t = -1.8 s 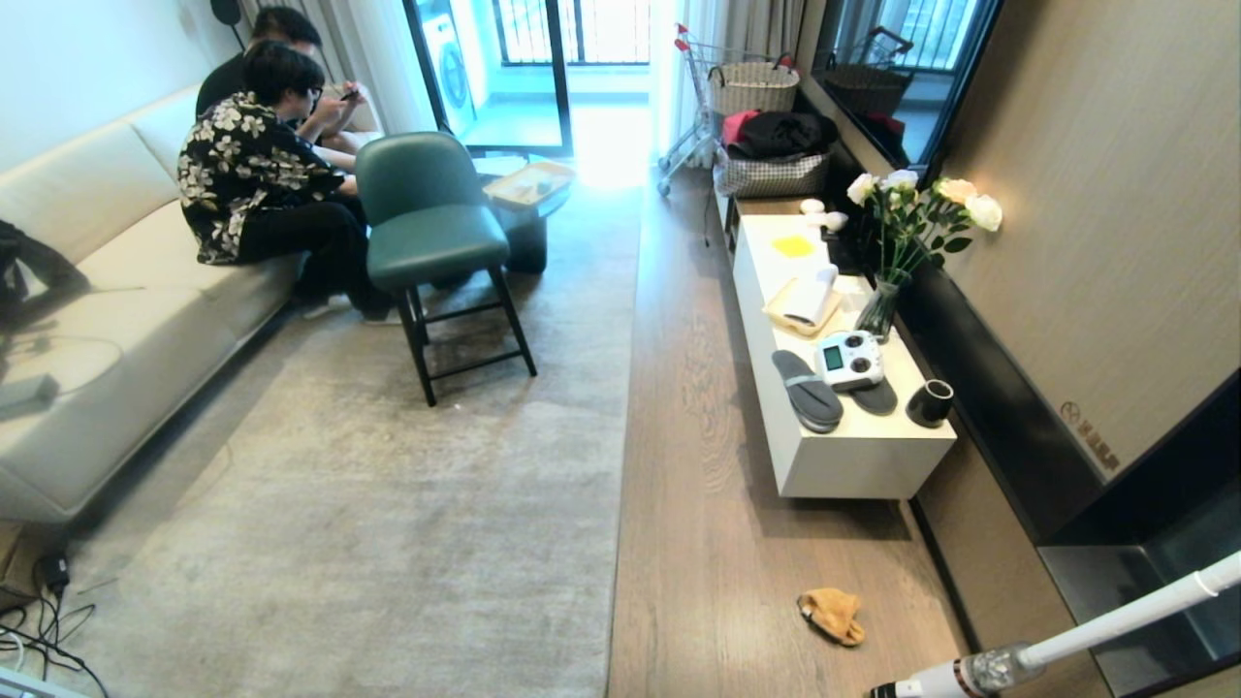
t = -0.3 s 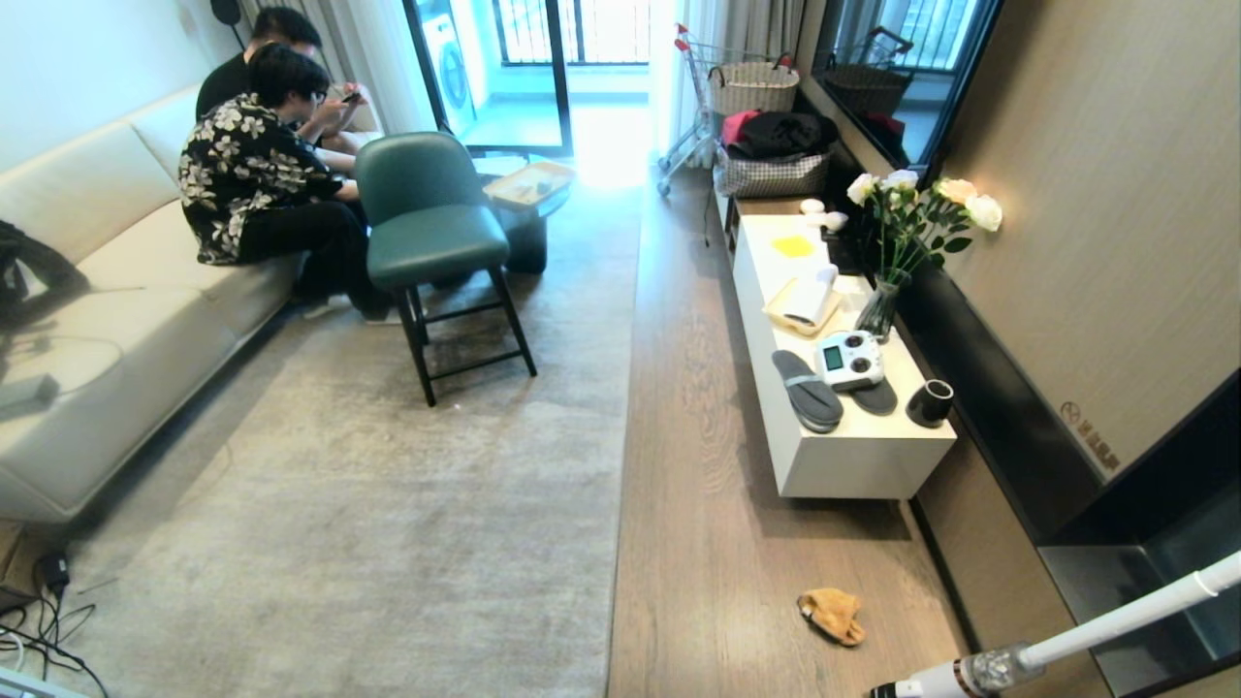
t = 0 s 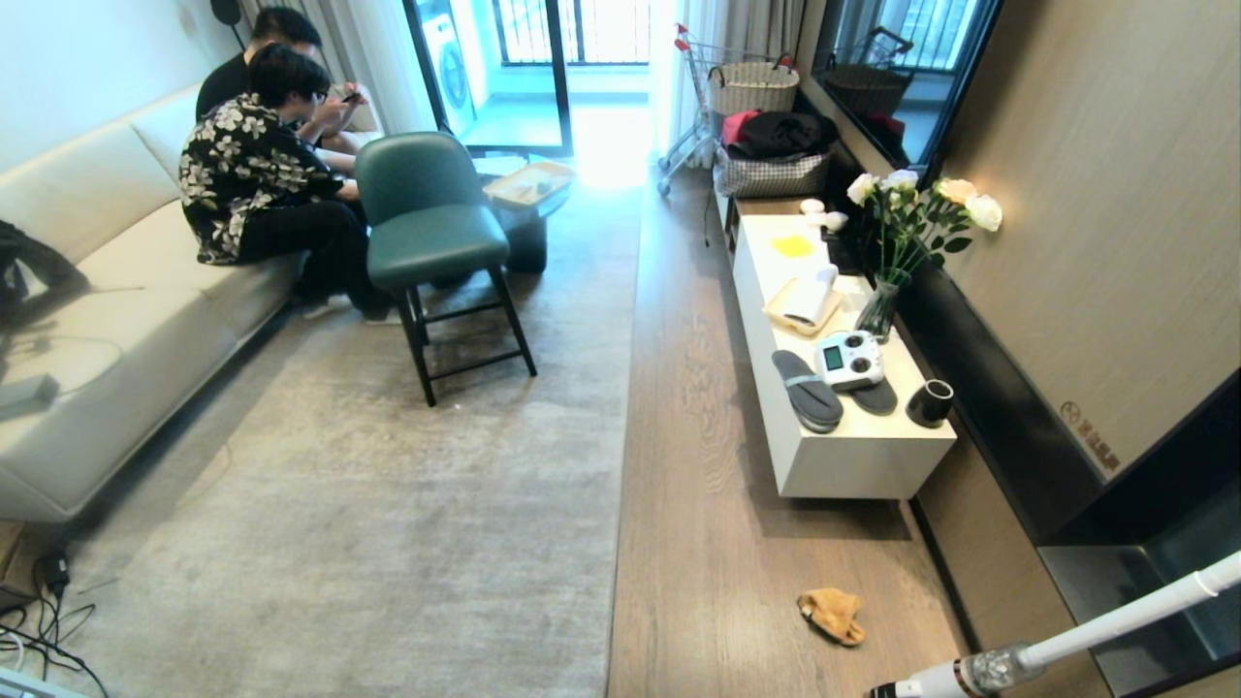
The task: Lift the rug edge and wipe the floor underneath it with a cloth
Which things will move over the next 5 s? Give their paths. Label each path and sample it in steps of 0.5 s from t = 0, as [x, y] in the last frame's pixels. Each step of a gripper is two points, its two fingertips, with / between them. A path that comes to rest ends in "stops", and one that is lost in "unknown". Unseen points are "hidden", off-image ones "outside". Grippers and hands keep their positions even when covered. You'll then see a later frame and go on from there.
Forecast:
orange cloth: [832, 615] [832, 614] [833, 612] [836, 608] [841, 602] [846, 596] [856, 585] [867, 571] [879, 555] [885, 545] [886, 543]

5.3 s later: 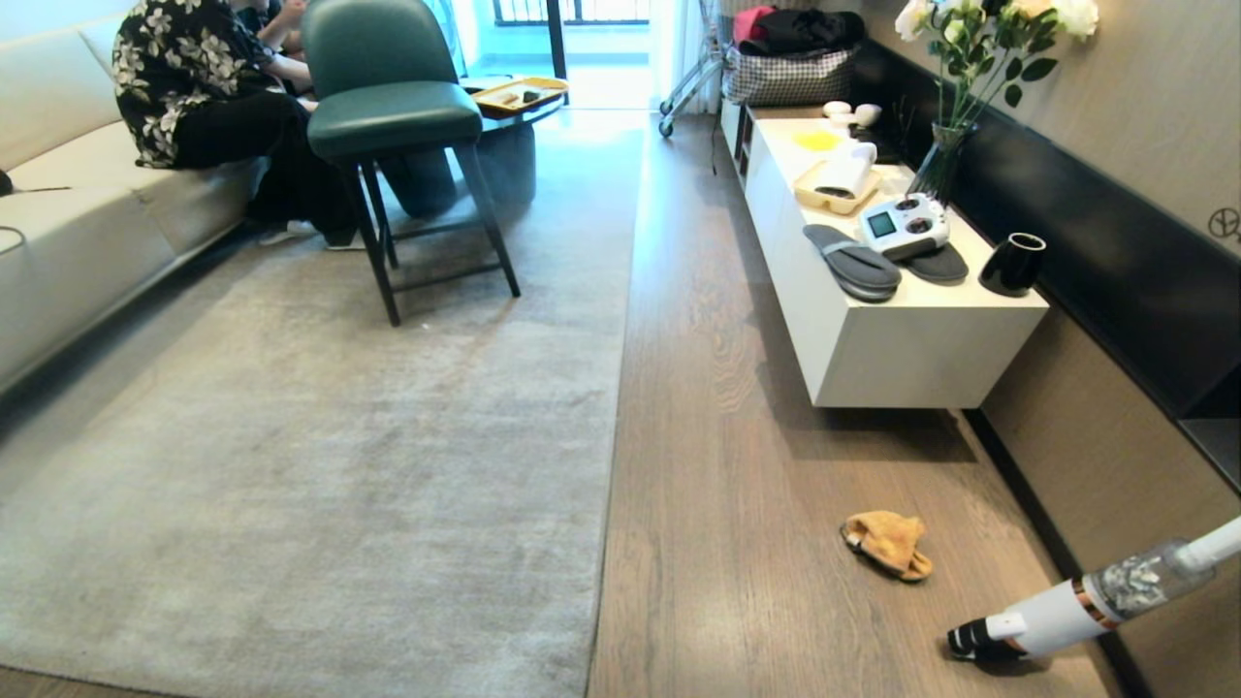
orange cloth: [886, 543] [890, 537] [890, 537] [891, 535] [897, 508] [904, 481] [915, 456] [928, 427] [946, 402] [973, 376] [1000, 349]

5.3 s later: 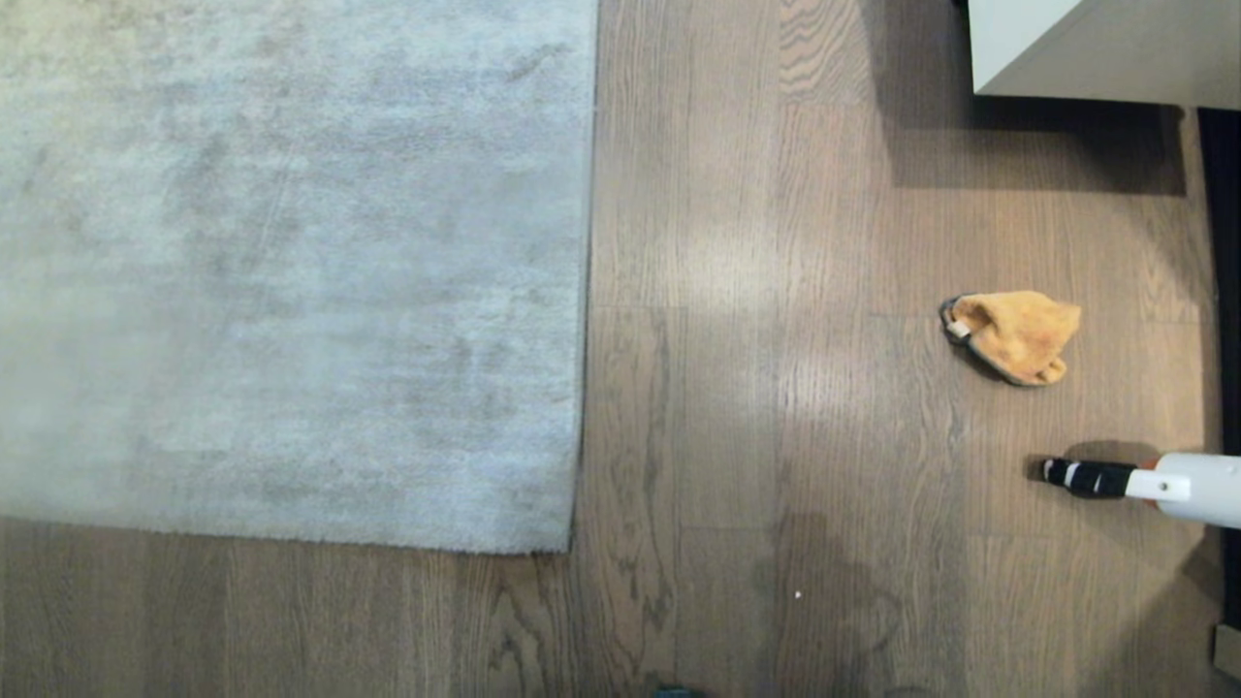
orange cloth: [1014, 335] [1056, 308] [1108, 279] [1153, 257] [1163, 250] stops
robot's right gripper: outside outside outside outside outside outside outside outside outside outside [1197, 375]/[1199, 375]

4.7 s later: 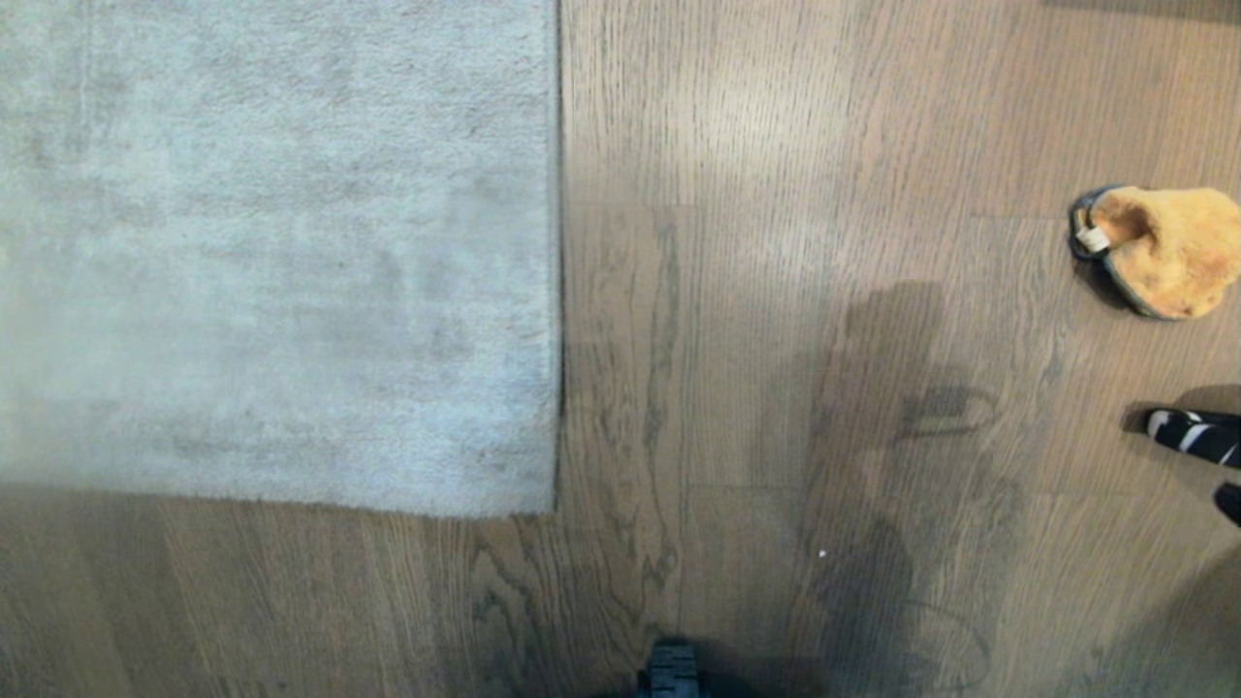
robot's right gripper: [1232, 477]/[1234, 477] [1197, 347]/[1200, 347] [1163, 318]/[1198, 321] [1152, 271]/outside [1178, 235]/outside [1175, 232]/outside [1165, 231]/outside [1163, 245]/outside [1206, 263]/[1213, 265] [1224, 272]/[1230, 274] outside

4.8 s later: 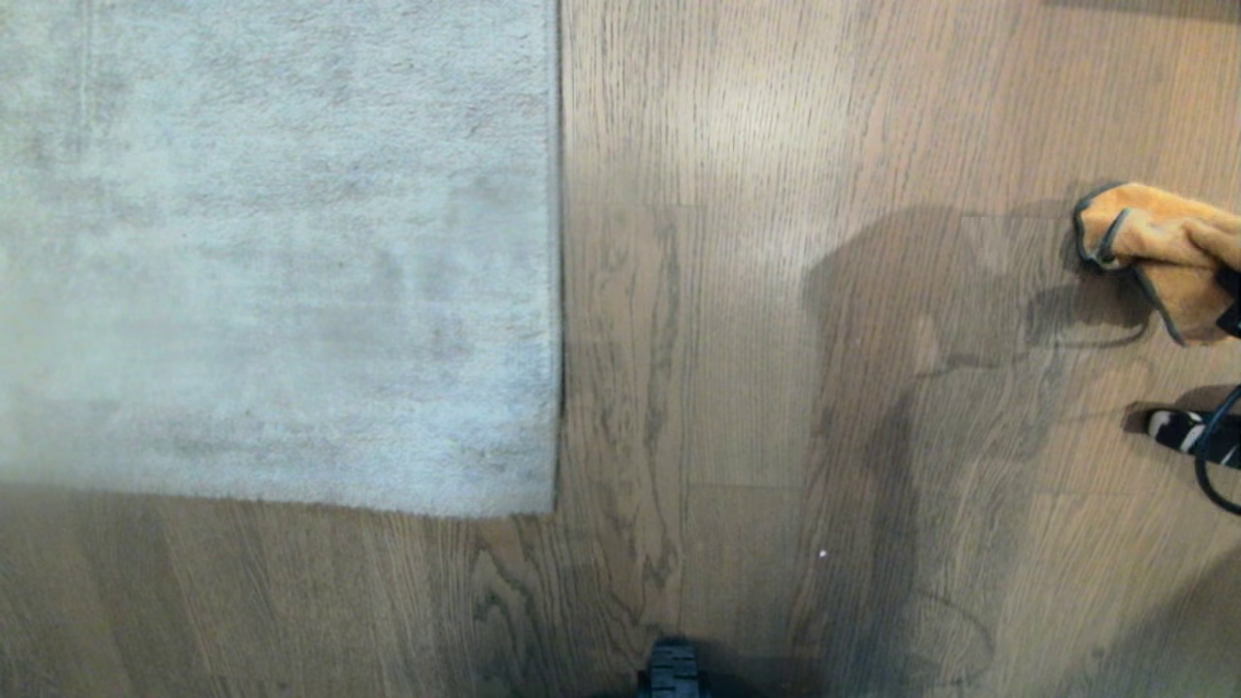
orange cloth: [1177, 258] [1190, 262] [1206, 299] [1171, 343] [1173, 459] [1188, 545] [1187, 602] [1179, 632] [1178, 626] stops

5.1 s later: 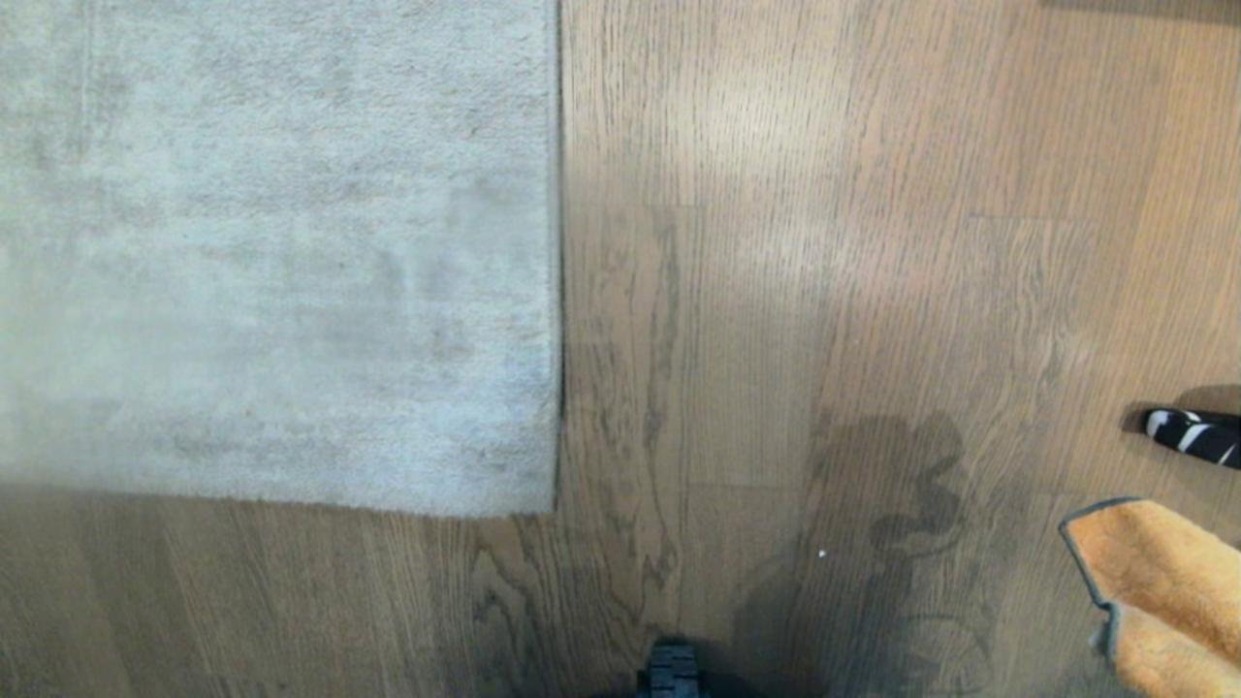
robot's left gripper: outside outside outside outside outside outside [133, 630]/[135, 631] [290, 518]/[292, 519] [413, 448]/[416, 449] [493, 413]/[495, 413] [524, 404]/[526, 403]

